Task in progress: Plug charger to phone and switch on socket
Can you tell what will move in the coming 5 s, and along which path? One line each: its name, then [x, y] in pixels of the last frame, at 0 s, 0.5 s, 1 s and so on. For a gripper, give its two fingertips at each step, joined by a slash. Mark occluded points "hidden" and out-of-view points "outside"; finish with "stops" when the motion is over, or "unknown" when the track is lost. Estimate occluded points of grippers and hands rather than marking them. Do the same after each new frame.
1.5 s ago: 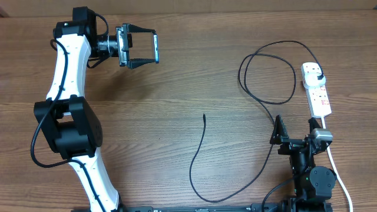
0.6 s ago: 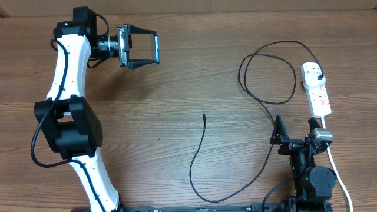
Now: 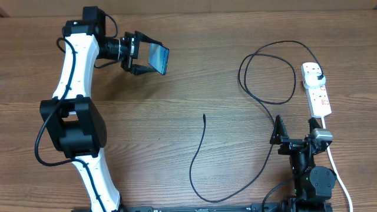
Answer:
Galaxy smartphone with blue screen: [158, 58] [160, 61] [162, 64] [162, 64] [162, 64] [162, 64] [162, 66] [177, 71] [192, 77] [205, 79] [210, 82]
robot's left gripper: [158, 67]/[161, 45] [160, 72]/[166, 50] [160, 72]/[166, 51] [160, 72]/[166, 51] [160, 72]/[166, 51] [160, 72]/[166, 51] [160, 74]/[167, 54] [169, 80]/[178, 60] [189, 85]/[198, 66] [200, 88]/[208, 69] [207, 92]/[214, 72]
robot's right gripper: [279, 118]/[310, 120] [279, 118]/[310, 120] [275, 117]/[307, 115] [285, 115]/[320, 113] [284, 95]/[319, 96] [254, 87]/[277, 91] [242, 83]/[257, 94] [242, 82]/[256, 93] [233, 84]/[248, 93] [219, 82]/[235, 91] [215, 82]/[231, 91]

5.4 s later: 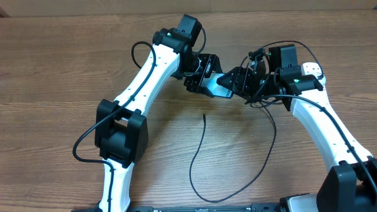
Galaxy smartphone with blue screen: [216, 85] [221, 86] [223, 85] [223, 85] [224, 85] [224, 85] [228, 83] [229, 81] [223, 77] [218, 71] [217, 70]
robot's left gripper: [214, 94]/[221, 74] [220, 95]/[227, 75] [222, 95]/[229, 75] [222, 95]/[230, 74] [222, 94]/[230, 74] [224, 99]/[235, 72] [217, 93]/[229, 66] [199, 80]/[211, 52] [199, 81]/[211, 52] [208, 87]/[219, 59] [207, 87]/[218, 59]
robot's right gripper: [220, 83]/[231, 89] [224, 85]/[229, 88] [226, 86]/[229, 87] [228, 86]/[229, 87] [229, 87]/[229, 87] [229, 86]/[229, 87] [230, 86]/[230, 86] [238, 83]/[238, 83] [233, 78]/[233, 78] [226, 74]/[226, 74] [225, 73]/[225, 73]

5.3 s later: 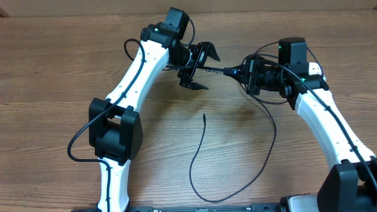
Galaxy smartphone with blue screen: [216, 71] [216, 71] [216, 71] [215, 72] [214, 73] [216, 72] [217, 71] [218, 73] [219, 75] [214, 77] [196, 78]
robot's left gripper: [208, 87]/[218, 60] [209, 88]/[219, 63] [209, 86]/[217, 64] [209, 85]/[217, 65] [211, 80]/[215, 70] [213, 75]/[214, 73] [213, 75]/[213, 73] [213, 75]/[213, 74] [212, 75]/[212, 75] [203, 72]/[204, 72] [184, 72]/[184, 72]
robot's right gripper: [225, 73]/[225, 74] [224, 74]/[224, 74] [224, 74]/[224, 74] [221, 75]/[221, 75] [221, 75]/[221, 75] [221, 75]/[221, 75] [221, 75]/[221, 75] [221, 73]/[220, 79] [221, 61]/[219, 88] [221, 59]/[220, 90] [223, 63]/[226, 92]

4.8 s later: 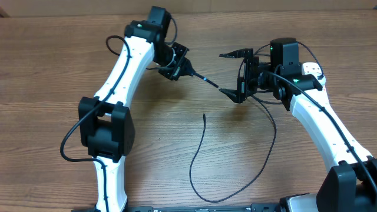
Galaxy smartphone with blue screen: [201, 77] [190, 79] [178, 78] [165, 71] [164, 71] [164, 71] [164, 70] [164, 69] [157, 64] stops
robot's left gripper: [192, 73]/[192, 72] [182, 72]/[182, 71] [187, 69]/[188, 69] [173, 61]/[173, 61] [174, 60]/[174, 60] [174, 60]/[174, 60] [174, 60]/[174, 60] [174, 58]/[174, 58] [165, 52]/[166, 52] stops
robot's right gripper: [221, 59]/[222, 89] [227, 67]/[235, 94] [222, 71]/[238, 89] [213, 70]/[233, 85] [211, 86]/[238, 94] [203, 118]/[230, 120] [202, 121]/[228, 124] [196, 127]/[222, 126] [197, 127]/[223, 125] [206, 126]/[213, 125] [206, 126]/[211, 125]

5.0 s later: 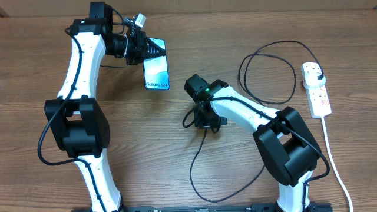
Galaxy smartphone with blue screen: [156, 64] [156, 64] [156, 64] [157, 63] [152, 55] [146, 37] [145, 21] [147, 15] [150, 13] stops
black charger cable: [261, 104] [261, 104] [261, 104] [260, 104] [256, 101] [253, 98] [250, 94] [248, 92] stops
robot's left gripper: [164, 52]/[164, 52] [164, 52]/[164, 52] [164, 53]/[164, 52] [165, 51]/[166, 51] [159, 41]/[159, 41] [154, 22]/[154, 21] [151, 4]/[151, 3] [153, 3]/[153, 2] outside outside outside
robot's right gripper: [206, 125]/[211, 125] [206, 125]/[210, 124] [208, 124]/[208, 124] [199, 119]/[199, 119] [189, 103]/[189, 103] [174, 84]/[174, 84] [169, 68]/[169, 68] [167, 54]/[167, 54] [167, 54]/[167, 54] stops

